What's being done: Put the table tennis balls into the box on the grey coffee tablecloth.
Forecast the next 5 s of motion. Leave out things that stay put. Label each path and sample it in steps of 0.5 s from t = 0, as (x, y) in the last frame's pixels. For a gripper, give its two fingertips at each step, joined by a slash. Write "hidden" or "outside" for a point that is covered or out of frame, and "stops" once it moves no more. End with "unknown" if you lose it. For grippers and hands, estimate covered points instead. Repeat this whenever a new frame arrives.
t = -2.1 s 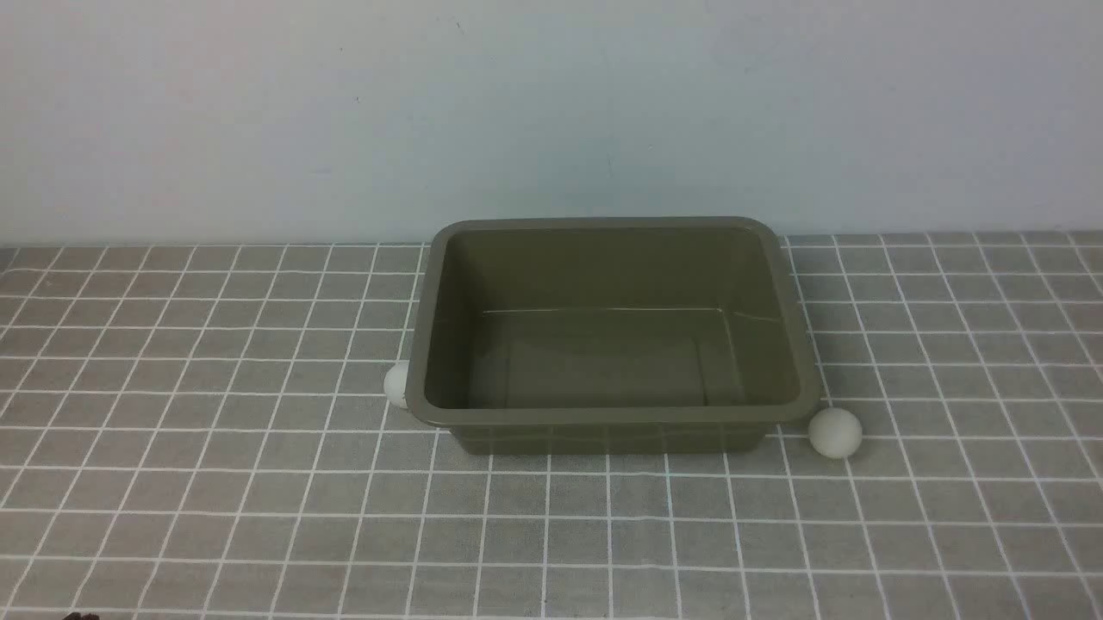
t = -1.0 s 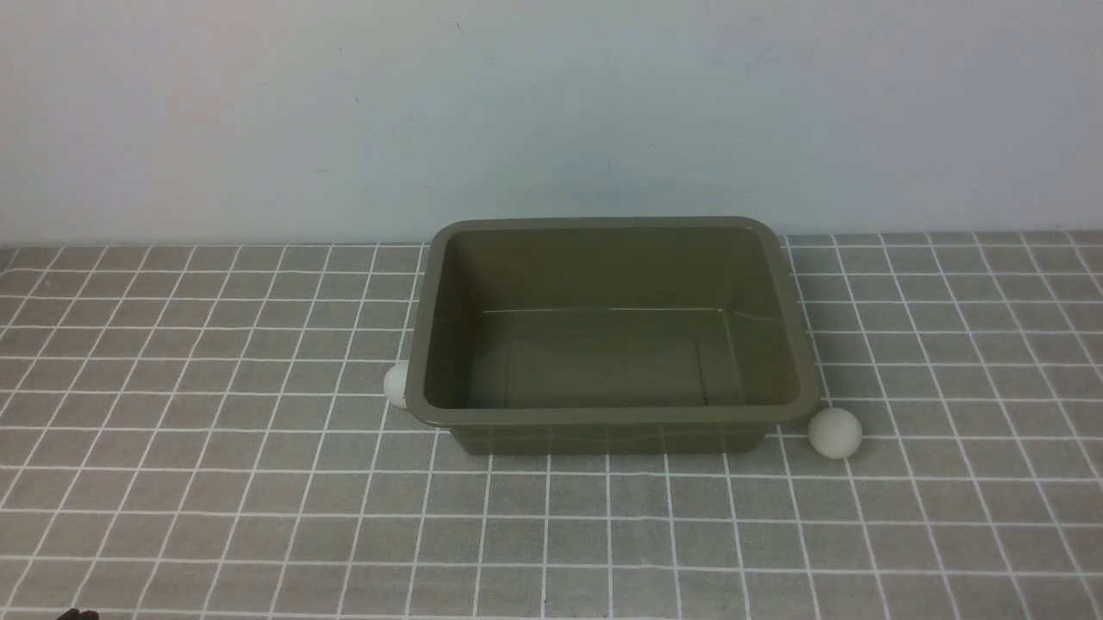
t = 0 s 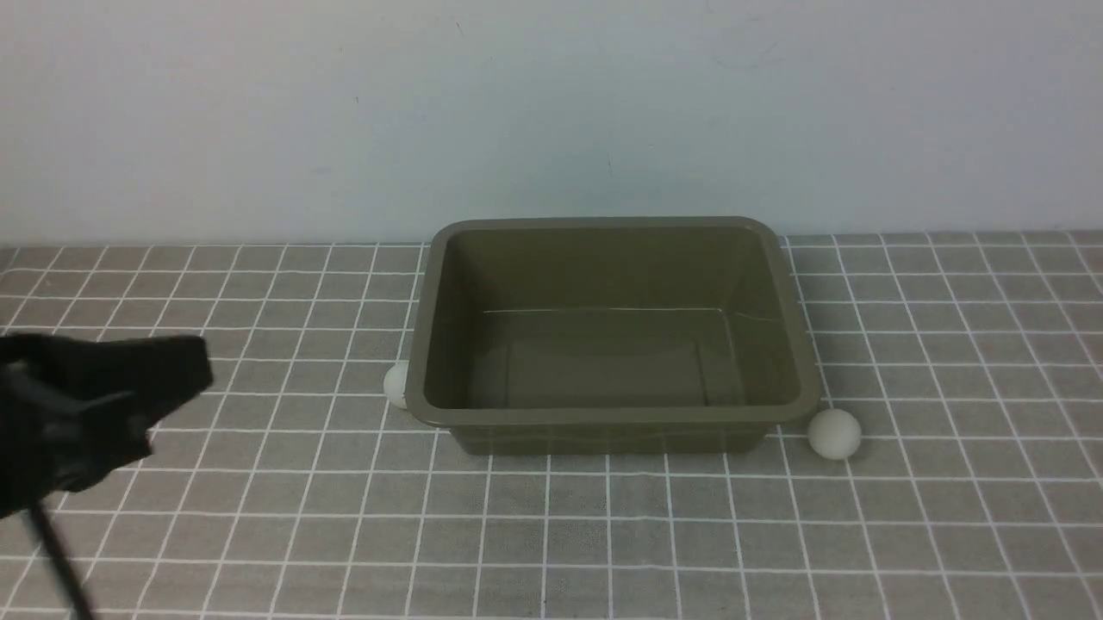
white table tennis ball: (407, 384) (407, 384) (407, 384) (406, 384) (392, 386) (391, 327) (438, 287) (491, 379) (484, 374) (486, 358) (485, 357)
white table tennis ball: (834, 432) (834, 432) (834, 432) (834, 432) (834, 432) (834, 432) (834, 432) (834, 432) hidden hidden (703, 312)
robot's left gripper: (192, 365)/(192, 365) (328, 376)/(328, 376) (363, 344)/(376, 346) (372, 369)/(426, 368) (378, 375)/(416, 377) (354, 317)/(389, 324) (490, 293)/(525, 311) (435, 264)/(484, 286) (253, 49)/(253, 49) (33, 56)/(33, 56) outside
robot's right gripper: outside outside outside outside outside outside (1002, 352)/(1011, 353) (847, 427)/(907, 422) (821, 437)/(862, 428) (838, 326)/(885, 324) (684, 285)/(739, 278)

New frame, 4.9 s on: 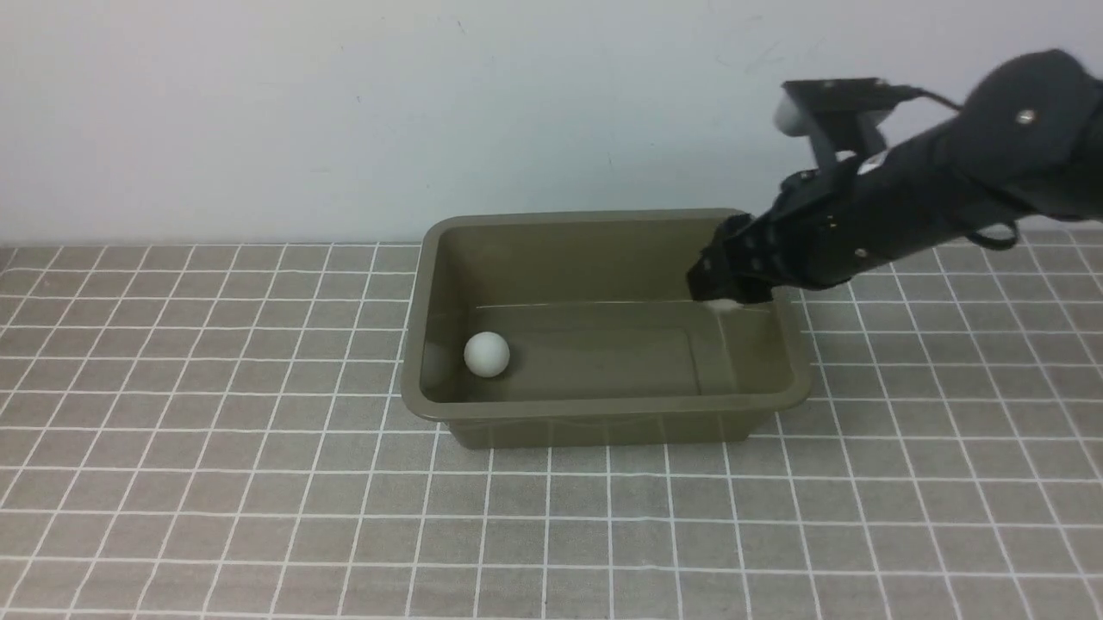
white table tennis ball: (486, 355) (483, 365) (484, 381) (488, 373) stops
white table tennis ball: (724, 288) (619, 412) (553, 412) (505, 415) (477, 417) stops
robot's left gripper: outside outside outside outside outside outside (3, 603)/(3, 603) outside stops
robot's right gripper: (702, 277)/(747, 269) (779, 141)/(801, 138) outside outside outside outside outside outside outside outside outside

